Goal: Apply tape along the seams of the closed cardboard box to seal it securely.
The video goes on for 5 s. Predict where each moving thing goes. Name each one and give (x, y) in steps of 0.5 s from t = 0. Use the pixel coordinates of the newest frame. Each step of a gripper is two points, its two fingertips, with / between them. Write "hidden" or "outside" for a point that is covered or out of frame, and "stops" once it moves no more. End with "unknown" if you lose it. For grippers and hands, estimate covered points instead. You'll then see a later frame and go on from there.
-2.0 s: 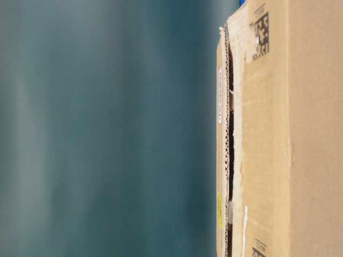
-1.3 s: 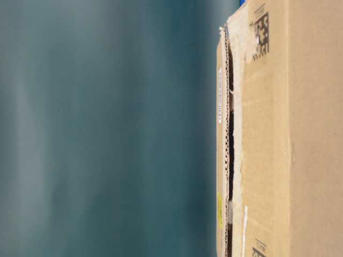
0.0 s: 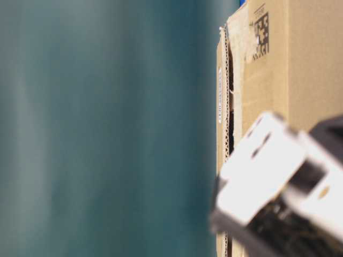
tan tape strip: hidden hidden hidden hidden hidden (179, 92) (188, 104) (205, 123) (221, 142) (227, 150) (227, 150)
left gripper: outside outside outside outside outside (130, 116)/(137, 117) (147, 130)/(154, 132) (176, 153)/(182, 157) (206, 177)/(210, 182) (218, 187)/(222, 192) (219, 187)/(223, 192)

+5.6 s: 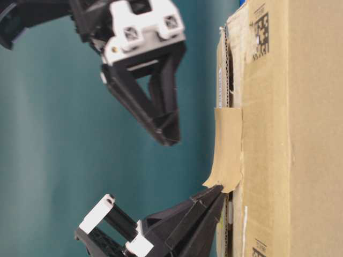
tan tape strip: (227, 150) (227, 151) (228, 153) (228, 154) (230, 157) (232, 159) (234, 160) (236, 160) (235, 160) stops
left gripper: (221, 186)/(224, 192) (221, 186)/(224, 192) (221, 186)/(224, 192) (204, 170)/(226, 195) (195, 160)/(229, 199) (200, 161)/(231, 203) (203, 162)/(233, 204) (198, 167)/(229, 207) (173, 170)/(200, 199) (146, 171)/(155, 177) (181, 164)/(187, 168)
right gripper: (175, 143)/(167, 143) (220, 143)/(211, 143) (234, 139)/(223, 139) (234, 139)/(223, 139) (235, 138)/(223, 138) (236, 137)/(225, 137) (238, 135)/(227, 135) (239, 134)/(228, 134) (218, 135)/(209, 135) (170, 139)/(165, 139) (194, 151)/(189, 150)

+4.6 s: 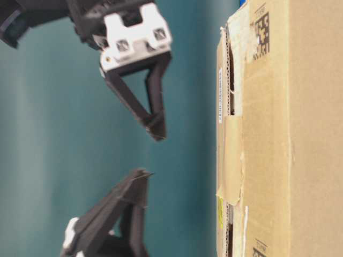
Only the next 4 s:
tan tape strip: (232, 160) (232, 160) (237, 160) (242, 160) (240, 160) (235, 160) (244, 160) (244, 159) (238, 159)
left gripper: (141, 171)/(147, 173) (189, 163)/(195, 166) (225, 165)/(231, 169) (235, 179)/(241, 182) (233, 176)/(240, 179) (234, 155)/(242, 159) (245, 175)/(253, 178) (244, 199)/(251, 202) (230, 201)/(238, 205)
right gripper: (162, 139)/(158, 139) (200, 154)/(195, 152) (229, 160)/(225, 158) (239, 145)/(235, 144) (233, 141)/(228, 139) (223, 167)/(217, 164) (246, 163)/(241, 161) (245, 128)/(240, 127) (219, 117)/(214, 116)

